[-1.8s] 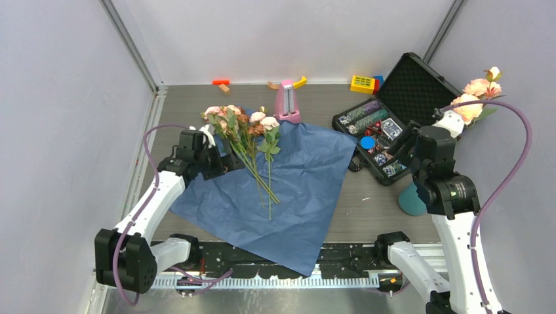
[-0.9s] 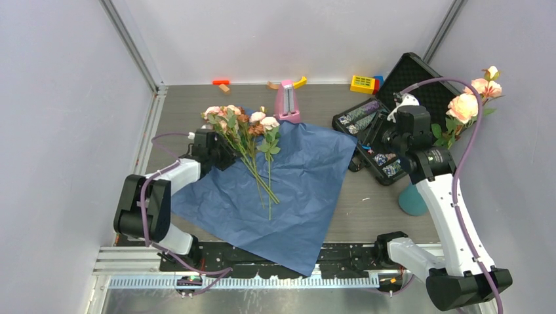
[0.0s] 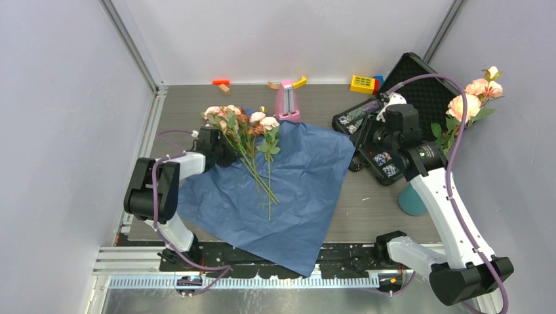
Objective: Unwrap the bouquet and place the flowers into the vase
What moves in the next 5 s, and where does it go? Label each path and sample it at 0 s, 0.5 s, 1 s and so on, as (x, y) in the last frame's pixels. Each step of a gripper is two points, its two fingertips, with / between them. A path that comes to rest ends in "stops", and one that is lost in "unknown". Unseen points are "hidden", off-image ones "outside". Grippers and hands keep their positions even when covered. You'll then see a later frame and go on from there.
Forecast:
pink rose stem: (236, 147) (236, 147) (231, 146) (218, 136) (255, 135) (272, 135) (271, 136) (271, 136) (270, 135) (272, 135) (276, 138)
robot's left gripper: (236, 158)/(240, 155) (237, 155)/(240, 152) (233, 152)/(233, 152) (224, 144)/(224, 144) (267, 149)/(268, 149) (276, 151)/(276, 151) (273, 148)/(273, 148) (278, 151)/(278, 151) stops
robot's right gripper: (351, 137)/(360, 139) (349, 139)/(358, 140) (345, 140)/(355, 141) (340, 138)/(351, 139) (292, 138)/(306, 138) (269, 140)/(280, 140) (275, 132)/(286, 134) (266, 138)/(275, 139) (272, 138)/(282, 139) (268, 139)/(276, 140) (273, 139)/(273, 139)

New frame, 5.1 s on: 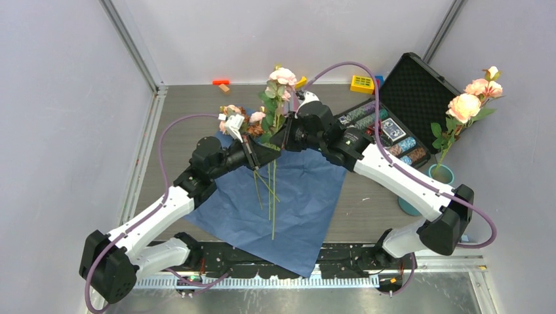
pink rose stem: (276, 139) (305, 127) (377, 89) (435, 70) (462, 69) (477, 71) (480, 77) (482, 88) (480, 100) (481, 112) (477, 126)
robot's left gripper: (279, 153)/(280, 153) (262, 150)/(279, 157) (211, 139)/(236, 139) (192, 138)/(221, 138) stops
robot's right gripper: (274, 140)/(274, 140) (302, 132)/(302, 132) (376, 104)/(376, 104) (440, 78)/(440, 78) (475, 70)/(475, 70) (486, 81)/(486, 81) (488, 83)/(488, 83) (474, 98)/(475, 98) (473, 114)/(473, 114) (473, 131)/(475, 132) (463, 134)/(475, 141)

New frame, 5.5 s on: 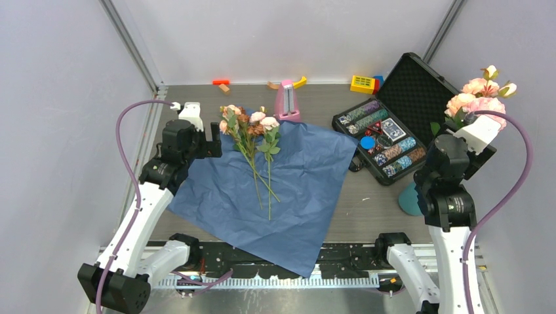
peach rose stem: (247, 147) (247, 147) (247, 147) (247, 147) (247, 147) (247, 147) (247, 147) (247, 147) (246, 147) (243, 143) (239, 136)
robot's left gripper: (192, 140)/(220, 141) (193, 141)/(221, 142) (210, 145)/(232, 145) (239, 168)/(254, 163) (246, 168)/(254, 162) (245, 162)/(250, 158) (246, 160)/(249, 157) (245, 159)/(248, 157) (248, 157)/(249, 156) (241, 154)/(242, 153) (236, 149)/(237, 148)
robot's right gripper: (452, 138)/(475, 152) (430, 147)/(454, 159) (389, 152)/(405, 156) (371, 139)/(383, 143) (361, 138)/(372, 141) (356, 139)/(366, 142) (352, 140)/(362, 143) (348, 142)/(358, 144) stops

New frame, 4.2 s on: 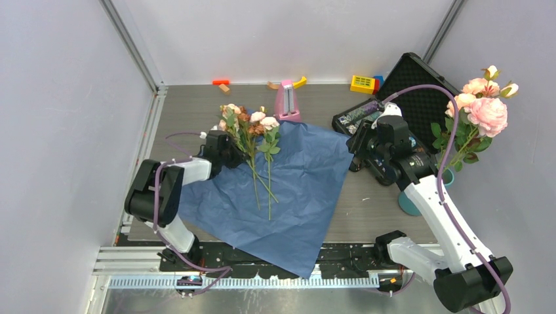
peach rose stem: (246, 147) (241, 139) (242, 133) (268, 132) (277, 133) (275, 132) (277, 134) (281, 137) (308, 129) (357, 110) (422, 85)
robot's left gripper: (246, 157)/(247, 156) (237, 153)/(238, 152) (243, 146)/(244, 146) (273, 152)/(273, 152) (279, 153)/(280, 153) (280, 153)/(280, 153) (280, 153)/(280, 153) (279, 152)/(283, 154) (270, 150)/(282, 155) (235, 143)/(254, 142) (218, 151)/(240, 153)
robot's right gripper: (348, 142)/(357, 145) (347, 143)/(357, 145) (336, 142)/(348, 144) (291, 141)/(303, 143) (268, 138)/(278, 139) (267, 139)/(273, 140) (271, 139)/(271, 139) (276, 140)/(276, 140) (304, 136)/(304, 136) (352, 119)/(352, 119) (423, 102)/(423, 102)

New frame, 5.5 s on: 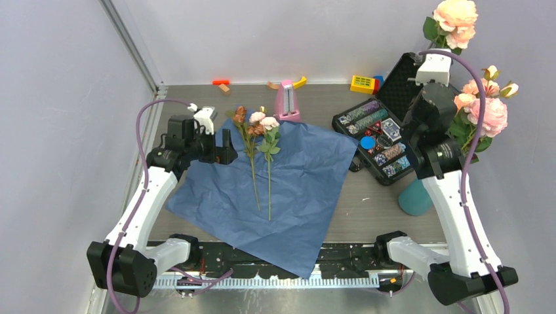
pink rose stem: (469, 143) (470, 143) (472, 144) (473, 145) (473, 145) (491, 149) (490, 150) (490, 149) (488, 148) (487, 147) (491, 150)
peach rose stem: (442, 71) (454, 69) (462, 70) (461, 79) (458, 95) (459, 109) (459, 113) (452, 115) (456, 116) (452, 116) (456, 119)
peach rose spray with bud: (462, 121) (463, 121) (465, 121) (467, 121) (467, 121) (476, 125) (478, 126) (477, 125) (475, 123) (473, 122) (479, 126)
robot's left gripper: (213, 151)/(237, 154) (213, 151)/(237, 155) (214, 152)/(237, 155) (214, 152)/(237, 156) (216, 155)/(239, 159) (222, 158)/(245, 164) stops
robot's right gripper: (438, 85)/(439, 85) (453, 80)/(453, 80) (463, 78)/(463, 78) (457, 91)/(457, 91) (450, 107)/(450, 107) (452, 124)/(452, 124) (452, 128)/(452, 128) (446, 129)/(452, 131) (445, 130)/(447, 131) (444, 131)/(444, 131) (447, 136)/(447, 136)

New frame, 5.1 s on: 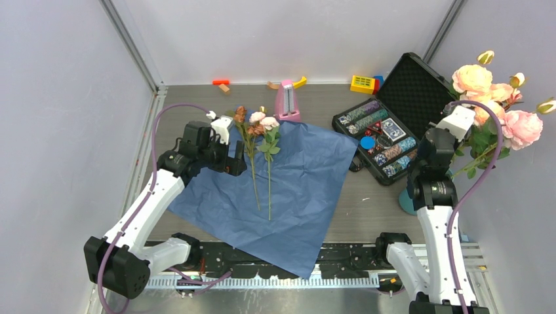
peach rose stem: (457, 120) (449, 121) stops
robot's left gripper: (224, 159)/(246, 166) (224, 159)/(247, 166) (224, 159)/(247, 167) (224, 159)/(247, 167) (224, 159)/(247, 167) (224, 159)/(247, 167) (225, 161)/(249, 165) (235, 164)/(254, 162) (243, 170)/(254, 169) (250, 165)/(257, 164) (249, 164)/(253, 164)
robot's right gripper: (447, 136)/(447, 136) (444, 137)/(447, 139) (428, 136)/(445, 144) (424, 134)/(446, 143) (417, 129)/(441, 136) (409, 112)/(439, 118) (388, 95)/(415, 100) (348, 114)/(371, 118) (332, 126)/(347, 130) stops

